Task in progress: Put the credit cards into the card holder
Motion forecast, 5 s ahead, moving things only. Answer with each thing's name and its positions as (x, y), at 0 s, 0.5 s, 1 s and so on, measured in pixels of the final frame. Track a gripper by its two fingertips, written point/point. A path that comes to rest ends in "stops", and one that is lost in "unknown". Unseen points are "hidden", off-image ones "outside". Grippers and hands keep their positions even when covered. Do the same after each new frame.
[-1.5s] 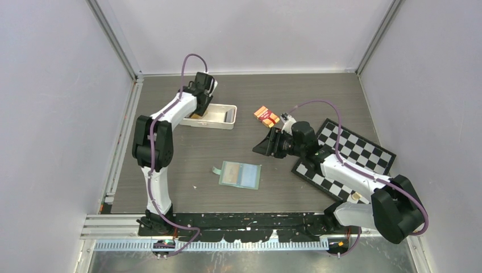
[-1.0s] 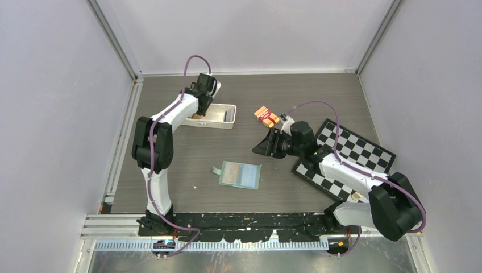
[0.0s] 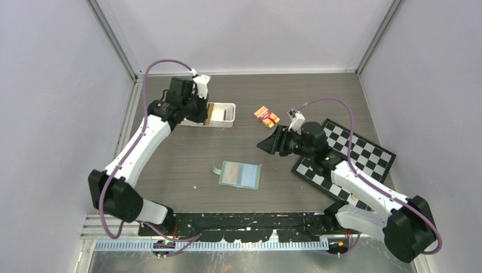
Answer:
orange credit card with black stripe: (209, 114) (229, 128) (248, 141) (246, 150) (245, 165) (244, 175) stops
robot's left gripper: (207, 116)/(208, 116) (241, 143)/(242, 143) (245, 142)/(245, 142) (228, 141)/(240, 145) (215, 165)/(230, 167) (213, 169)/(227, 170) (216, 171)/(224, 172) (218, 171)/(221, 171) stops
robot's right gripper: (258, 145)/(266, 145) (255, 139)/(260, 137) (252, 139)/(254, 138) (250, 146)/(250, 146) (248, 171)/(248, 171) (245, 174)/(245, 174) (243, 174)/(243, 174) stops

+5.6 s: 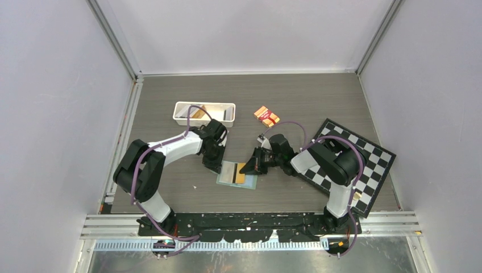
robot's left gripper: (218, 171)/(220, 172) (219, 171)/(219, 172) (219, 171)/(219, 172) (219, 172)/(220, 172) (220, 173)/(221, 173) (222, 174)/(223, 174) (222, 173)/(223, 174) (214, 166)/(224, 167) (216, 172)/(220, 172) (218, 162)/(219, 162) (230, 163)/(231, 163)
robot's right gripper: (241, 172)/(241, 172) (239, 171)/(241, 172) (238, 172)/(243, 173) (234, 174)/(238, 175) (231, 173)/(236, 174) (238, 167)/(245, 168) (250, 176)/(258, 176) (253, 171)/(264, 172) (262, 164)/(273, 166) (265, 160)/(276, 161) (261, 168)/(271, 170)

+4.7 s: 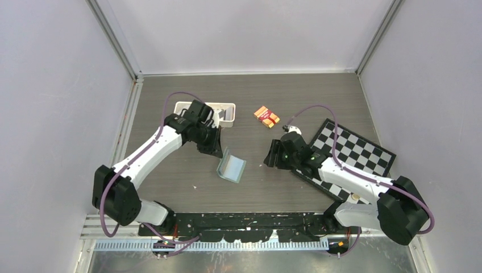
green card holder: (231, 167) (234, 173) (235, 173) (235, 172) (235, 172) (235, 172) (235, 171) (235, 170) (236, 170) (241, 165) (242, 166)
robot's left gripper: (221, 156)/(222, 156) (241, 167)/(242, 167) (240, 161)/(254, 165) (218, 159)/(228, 159) (225, 170)/(232, 169) (227, 171)/(232, 172) (226, 171)/(235, 171) (219, 169)/(229, 168) (228, 171)/(232, 170) (234, 166)/(234, 166) (235, 162)/(235, 162)
robot's right gripper: (265, 162)/(276, 163) (260, 168)/(270, 170) (261, 162)/(272, 164) (253, 164)/(267, 168) (241, 161)/(254, 165) (241, 166)/(248, 168) (244, 166)/(244, 166) (245, 166)/(245, 166) (245, 165)/(245, 165) (249, 159)/(259, 161) (252, 157)/(262, 154)

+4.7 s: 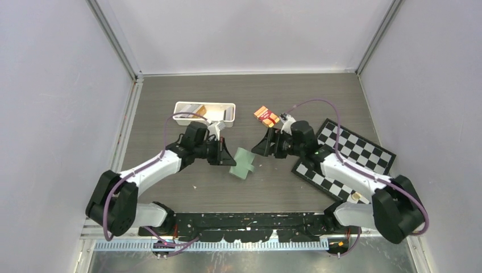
green card holder: (242, 163) (241, 167) (240, 172) hidden hidden (251, 168) (251, 168) (251, 170) stops
robot's left gripper: (235, 163)/(235, 163) (234, 165)/(234, 165) (232, 171)/(232, 171) (208, 151)/(223, 153) (201, 159)/(216, 157) (204, 163)/(218, 161) (228, 162)/(240, 163) (239, 164)/(246, 165) (241, 176)/(247, 176) (235, 166)/(242, 166) (235, 167)/(242, 166)
robot's right gripper: (252, 151)/(264, 152) (251, 156)/(260, 152) (243, 167)/(244, 166) (259, 155)/(261, 153) (251, 164)/(255, 155) (246, 167)/(261, 156) (257, 169)/(272, 172) (255, 164)/(269, 168) (248, 158)/(256, 160) (256, 160)/(268, 160) (262, 165)/(269, 164)

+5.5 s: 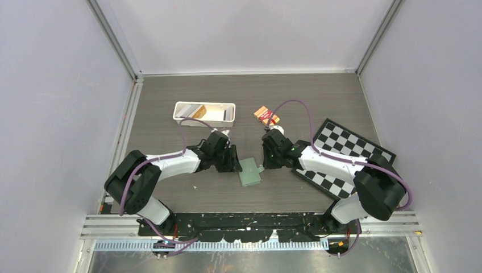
robot's right gripper: (264, 165)/(267, 165) (265, 166)/(266, 166) (264, 165)/(265, 165) (263, 166)/(265, 165) (262, 164)/(262, 164) (253, 167)/(253, 167) (252, 170)/(252, 170) stops

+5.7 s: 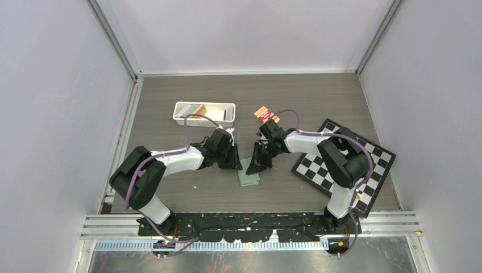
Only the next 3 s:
green card holder: (249, 172) (249, 171) (249, 165) (250, 160) stops
robot's left gripper: (238, 168)/(241, 168) (238, 167)/(241, 168) (236, 167)/(240, 168) (219, 156)/(232, 156) (181, 134)/(201, 130) (151, 125)/(177, 123) unknown
robot's right gripper: (249, 173)/(249, 173) (249, 174)/(249, 174) (249, 173)/(249, 173) (250, 155)/(253, 157) (282, 132)/(294, 137) (323, 123)/(338, 129) unknown

